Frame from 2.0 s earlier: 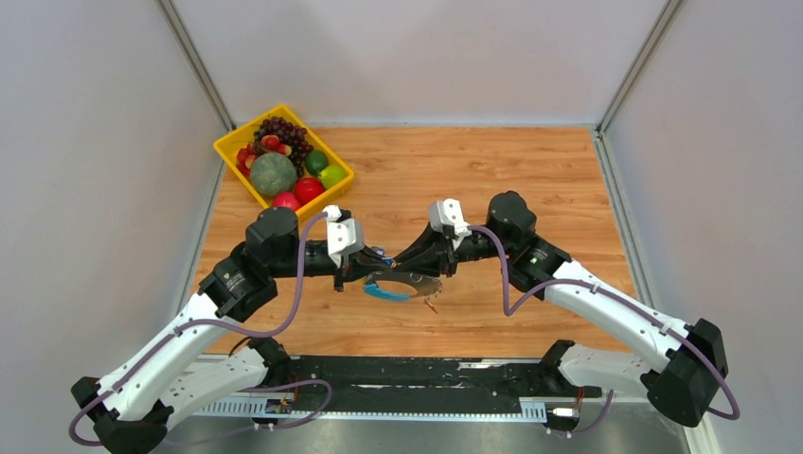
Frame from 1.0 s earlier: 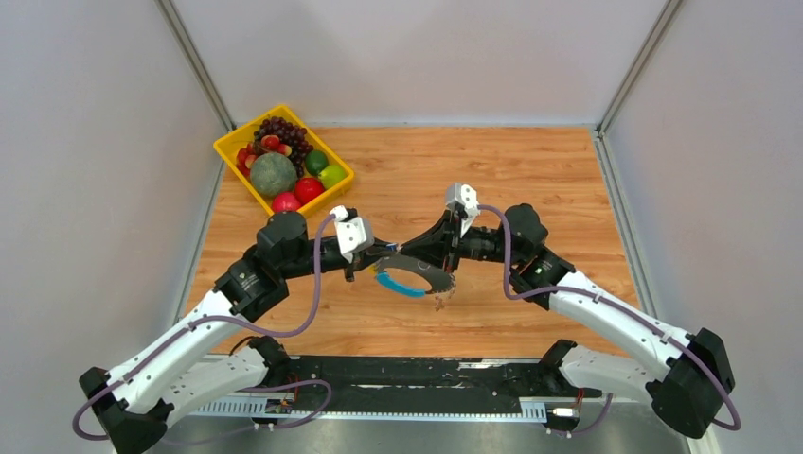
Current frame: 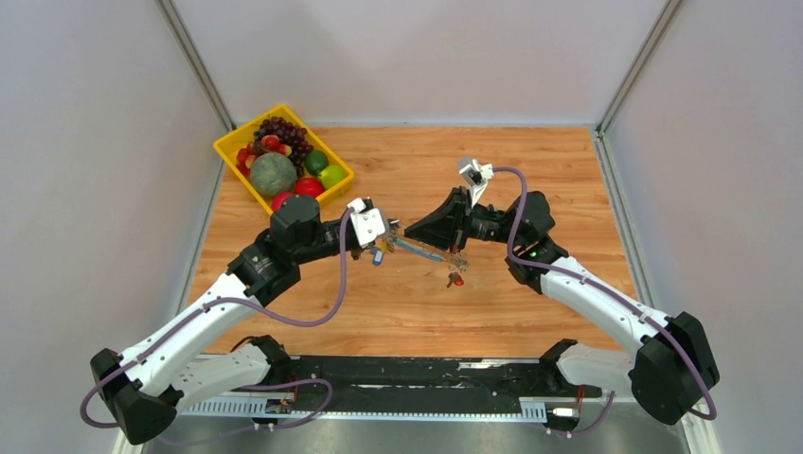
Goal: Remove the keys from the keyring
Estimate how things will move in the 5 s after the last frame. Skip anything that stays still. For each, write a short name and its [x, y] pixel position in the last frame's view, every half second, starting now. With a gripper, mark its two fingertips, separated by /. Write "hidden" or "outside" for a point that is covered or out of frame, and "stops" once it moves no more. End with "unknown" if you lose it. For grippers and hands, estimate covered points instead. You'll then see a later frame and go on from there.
large metal keyring with blue handle: [424, 251] [418, 253] [411, 252] [404, 263] [403, 271] [404, 273] [405, 273] [404, 273] [408, 272] [413, 272] [420, 272]
robot's left gripper: [397, 224]/[397, 224] [398, 233]/[398, 233] [394, 233]/[394, 233] [394, 235]/[394, 235] [396, 237]/[396, 237] [393, 241]/[393, 241] [392, 240]/[392, 240] [392, 239]/[392, 239] stops
robot's right gripper: [405, 231]/[405, 231] [405, 226]/[405, 226] [402, 225]/[402, 225] [405, 242]/[407, 228] [399, 250]/[401, 233] [393, 245]/[393, 241] [392, 252]/[393, 245] [392, 250]/[392, 243] [392, 247]/[392, 246] [399, 245]/[399, 245] [398, 232]/[398, 232]

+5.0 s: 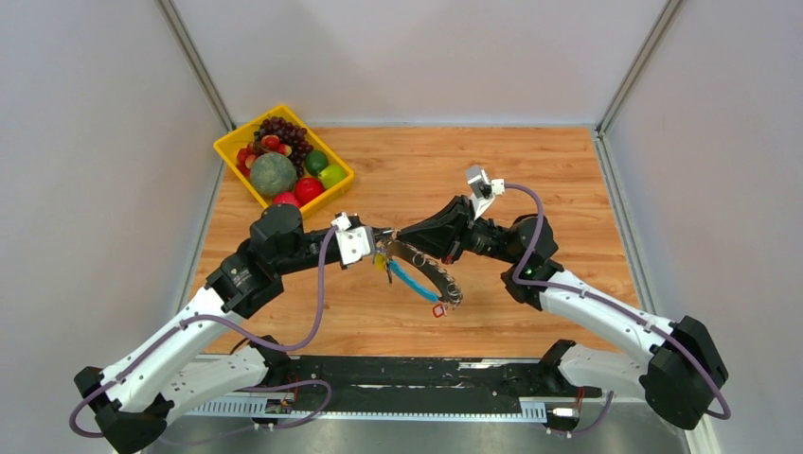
large metal keyring with blue handle: [420, 272] [420, 272] [428, 274] [423, 281] [411, 291] [399, 291] [388, 291] [393, 260] [389, 257] [399, 245] [396, 246]
robot's left gripper: [392, 233]/[392, 233] [393, 234]/[393, 234] [396, 233]/[396, 233] [393, 235]/[393, 235] [394, 237]/[394, 237] [387, 247]/[387, 247] [388, 246]/[388, 246] [387, 236]/[387, 236] [385, 215]/[385, 215] [383, 218]/[383, 218] [385, 232]/[385, 232]
robot's right gripper: [398, 232]/[398, 232] [393, 230]/[393, 230] [394, 225]/[394, 225] [393, 229]/[393, 229] [393, 239]/[393, 239] [392, 248]/[392, 248] [394, 260]/[394, 260] [397, 259]/[402, 242] [386, 266]/[403, 232] [387, 248]/[417, 220] [403, 246]/[418, 223]

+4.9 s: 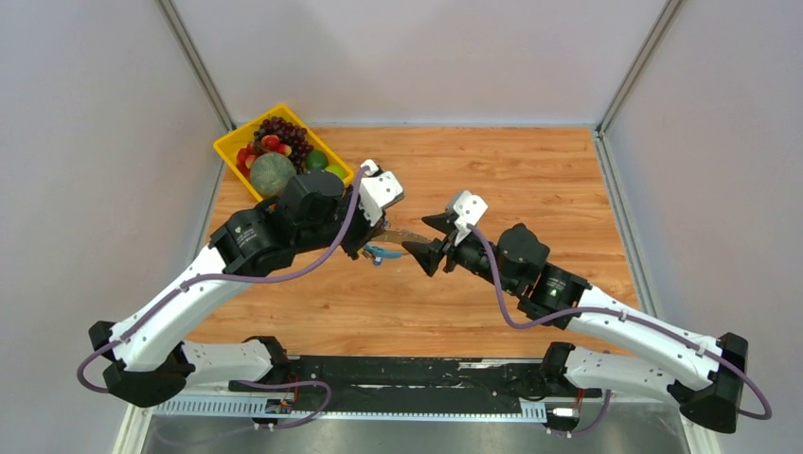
large metal keyring with blue handle: [397, 243] [394, 267] [400, 274] [403, 277] [404, 278] [407, 280] [406, 281] [399, 283] [399, 285] [403, 287] [407, 276]
keys with blue tags: [374, 256] [381, 252] [384, 251] stops
robot's left gripper: [384, 229]/[384, 229] [388, 245]/[388, 245] [391, 250]/[391, 250] [390, 251]/[390, 251] [391, 252]/[391, 252] [392, 252]/[392, 252] [393, 253]/[393, 253] [393, 259]/[393, 259] [393, 265]/[393, 265] [393, 257]/[393, 257] [395, 258]/[395, 258]
robot's right gripper: [403, 243]/[421, 220] [390, 262]/[397, 244] [389, 262]/[394, 247] [392, 266]/[398, 248] [396, 266]/[400, 253] [390, 264]/[394, 251] [391, 258]/[393, 254] [394, 256]/[394, 254] [394, 257]/[394, 257] [397, 269]/[397, 269] [402, 266]/[408, 248]

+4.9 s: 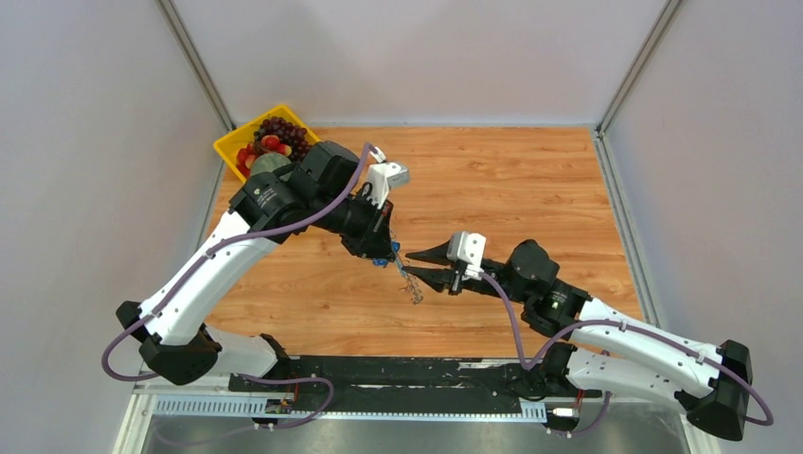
large metal keyring with blue handle: [406, 276] [409, 277] [397, 279] [400, 274] [396, 275] [392, 286] [393, 274] [400, 276] [411, 285] [433, 303] [423, 296]
keys with blue tags: [388, 255] [388, 256] [388, 258] [388, 263] [388, 263] [388, 263] [388, 262] [386, 259] [390, 264] [402, 273] [405, 270]
robot's left gripper: [395, 258]/[395, 258] [395, 259]/[395, 259] [395, 262]/[395, 262] [394, 268]/[394, 268] [395, 269]/[395, 269] [394, 269]/[394, 269] [393, 268]/[393, 268] [394, 266]/[394, 266] [395, 263]/[395, 263] [409, 278]/[409, 278] [412, 275]/[412, 275]
robot's right gripper: [402, 266]/[405, 256] [394, 269]/[404, 241] [388, 268]/[392, 249] [388, 273]/[393, 246] [397, 261]/[399, 253] [394, 265]/[398, 248] [394, 261]/[395, 256] [399, 258]/[399, 258] [406, 267]/[406, 267] [412, 281]/[412, 281] [417, 289]/[419, 269]

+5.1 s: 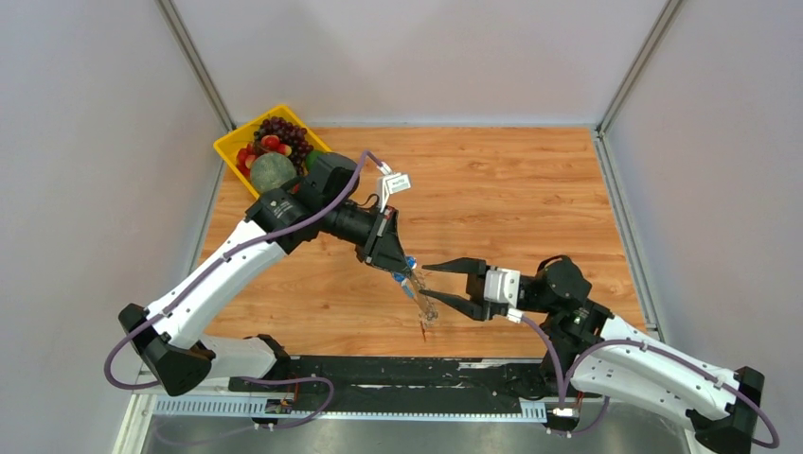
large metal keyring with blue handle: [420, 295] [412, 285] [399, 277] [394, 278] [401, 285] [401, 287] [395, 285] [405, 281] [416, 276] [429, 272] [429, 277]
keys with blue tags: [405, 270] [399, 263] [395, 263] [395, 262] [395, 262] [395, 263] [395, 263] [396, 265] [396, 268] [393, 266] [375, 249]
robot's left gripper: [412, 273]/[412, 273] [407, 270]/[407, 270] [403, 268]/[403, 268] [403, 267]/[403, 267] [402, 267]/[402, 267] [402, 268]/[402, 268] [402, 268]/[402, 268] [401, 265]/[401, 265] [401, 267]/[401, 267] [407, 277]/[407, 277] [378, 241]/[378, 241]
robot's right gripper: [419, 290]/[421, 268] [405, 270]/[408, 259] [411, 269]/[415, 255] [399, 269]/[402, 258] [400, 270]/[403, 258] [404, 271]/[408, 254] [403, 266]/[406, 255] [400, 261]/[401, 260] [408, 266]/[408, 266] [409, 273]/[409, 273] [426, 259]/[426, 259]

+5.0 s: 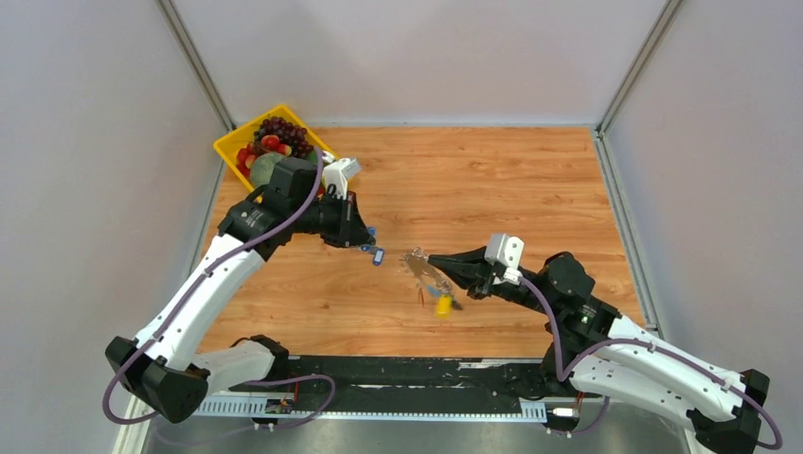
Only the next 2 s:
large metal keyring with blue handle: [429, 277] [451, 262] [466, 254] [454, 243] [434, 248]
robot's left gripper: [375, 241]/[375, 241] [378, 256]/[378, 256] [359, 244]/[387, 240] [325, 221]/[357, 217] [289, 230]/[324, 221]
robot's right gripper: [428, 259]/[428, 259] [466, 237]/[466, 237] [467, 236]/[467, 236] [452, 206]/[452, 206] [446, 190]/[480, 186]

